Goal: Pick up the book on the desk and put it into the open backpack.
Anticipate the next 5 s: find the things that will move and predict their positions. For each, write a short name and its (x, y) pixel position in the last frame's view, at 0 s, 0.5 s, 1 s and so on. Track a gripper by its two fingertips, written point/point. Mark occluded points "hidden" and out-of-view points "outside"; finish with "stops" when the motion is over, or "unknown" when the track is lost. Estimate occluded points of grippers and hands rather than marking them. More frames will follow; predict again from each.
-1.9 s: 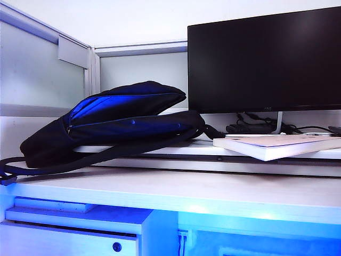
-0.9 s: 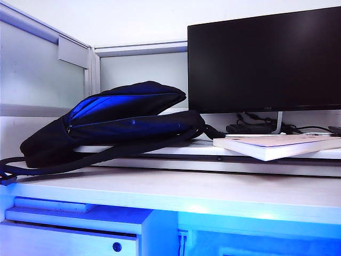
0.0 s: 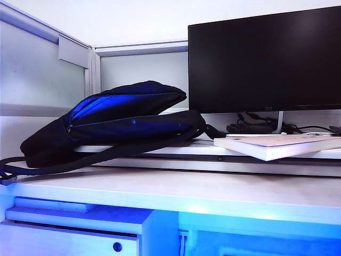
pale paperback book: (282, 144) (282, 144) (282, 144) (282, 144) (282, 144) (282, 143) (282, 142) (283, 136) (284, 133) (286, 128) (289, 117)
robot's left gripper: outside outside (14, 35)/outside (23, 54)/(30, 4) (35, 63)/(41, 18) (38, 64)/(44, 19) (48, 64)/(55, 18) (87, 79)/(94, 38) (98, 97)/(106, 58) (131, 105)/(138, 68) (134, 106)/(134, 106)
robot's right gripper: outside outside (339, 66)/outside (306, 112)/(317, 159) (286, 115)/(295, 156) (266, 132)/(277, 170) (263, 146)/(265, 152) (261, 131)/(263, 137) (262, 125)/(264, 131) (265, 118)/(266, 124) (272, 101)/(273, 107)

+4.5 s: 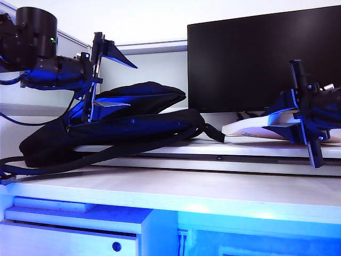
pale paperback book: (287, 128) (289, 116) (234, 94) (201, 97) (166, 102) (159, 108) (148, 116) (139, 130) stops
black backpack: (112, 125) (111, 129) (114, 122) (120, 113) (123, 113) (123, 114) (118, 116) (113, 117) (112, 119) (111, 122) (110, 123)
robot's left gripper: (131, 105)/(138, 68) (134, 104)/(134, 104) (136, 75)/(136, 74) (143, 52)/(143, 51) (148, 51)/(148, 50) (151, 52)/(151, 51) (161, 46)/(157, 19) (159, 52)/(155, 24) (165, 53)/(161, 18) (141, 1)/outside outside
robot's right gripper: (265, 118)/(266, 124) (271, 97)/(272, 103) (212, 71)/(213, 76) (179, 77)/(181, 82) (148, 88)/(149, 93) (142, 98)/(143, 103) (137, 78)/(142, 106) (187, 77)/(194, 101) (221, 52)/(232, 73) (248, 41)/(266, 56) outside

